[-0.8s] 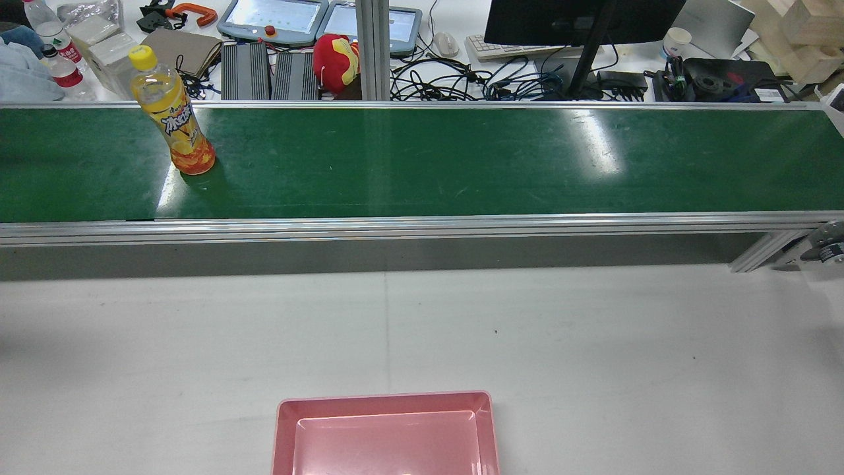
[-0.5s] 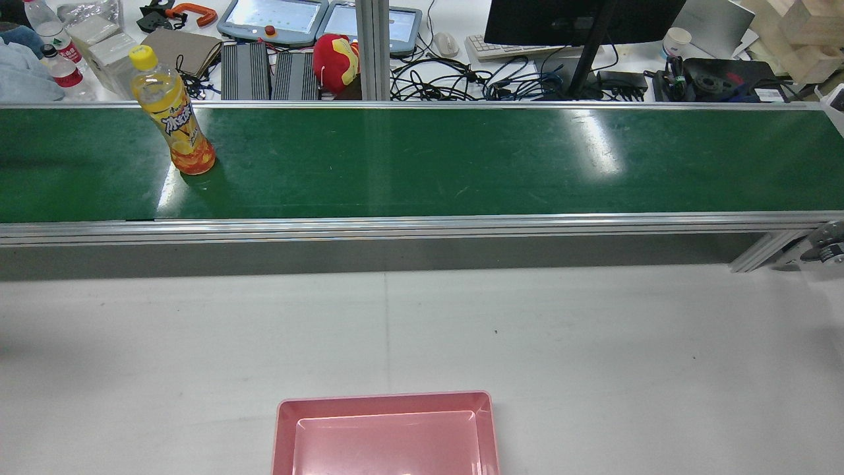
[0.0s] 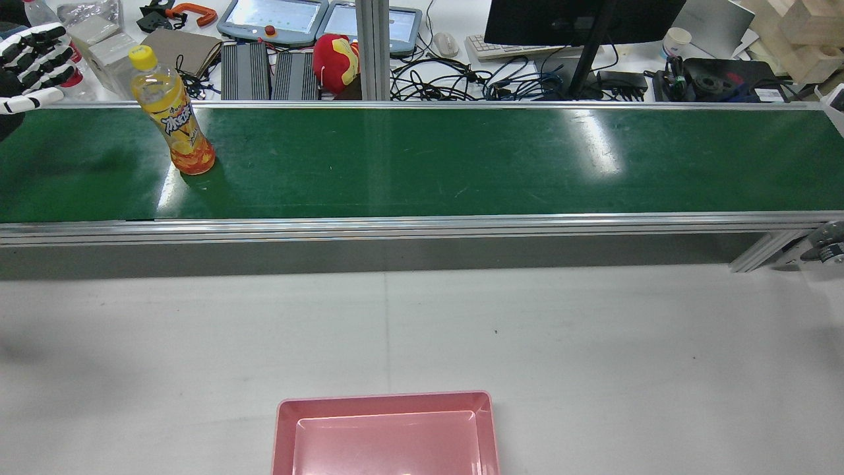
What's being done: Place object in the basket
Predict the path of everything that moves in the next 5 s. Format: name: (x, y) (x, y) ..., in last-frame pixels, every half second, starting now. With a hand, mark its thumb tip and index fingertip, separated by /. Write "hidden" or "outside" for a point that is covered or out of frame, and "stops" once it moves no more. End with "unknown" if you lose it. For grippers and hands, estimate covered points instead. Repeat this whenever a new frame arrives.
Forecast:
iced tea bottle with yellow cap: (173, 113) (173, 113) (173, 113) (173, 113) (175, 110) (177, 107) (191, 117) (255, 191) (331, 327) (350, 397) (336, 424)
five-fingered robot hand: (61, 95)/(62, 28) (113, 116)/(111, 33) (140, 140)/(142, 40) (167, 164)/(173, 46) (176, 145)/(186, 62) (185, 127)/(199, 78) (204, 128)/(222, 105) (265, 210)/(287, 188) (339, 357)/(369, 320) (358, 434)/(392, 385) (341, 460)/(390, 393)

